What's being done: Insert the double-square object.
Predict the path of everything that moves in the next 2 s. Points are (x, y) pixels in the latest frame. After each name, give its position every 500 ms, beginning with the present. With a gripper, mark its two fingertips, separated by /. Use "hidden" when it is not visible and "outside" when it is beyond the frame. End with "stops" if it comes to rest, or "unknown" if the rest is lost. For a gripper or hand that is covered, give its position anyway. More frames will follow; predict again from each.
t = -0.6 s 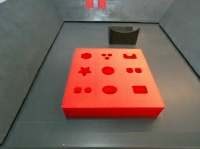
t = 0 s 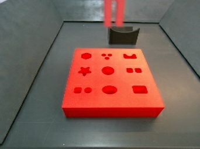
red double-square peg: (114, 6) (130, 19) (141, 32) (149, 44) (142, 51)
gripper: outside (138, 13)/(120, 15) (149, 26)/(133, 28) (160, 41)/(143, 42) (145, 48)/(130, 49)

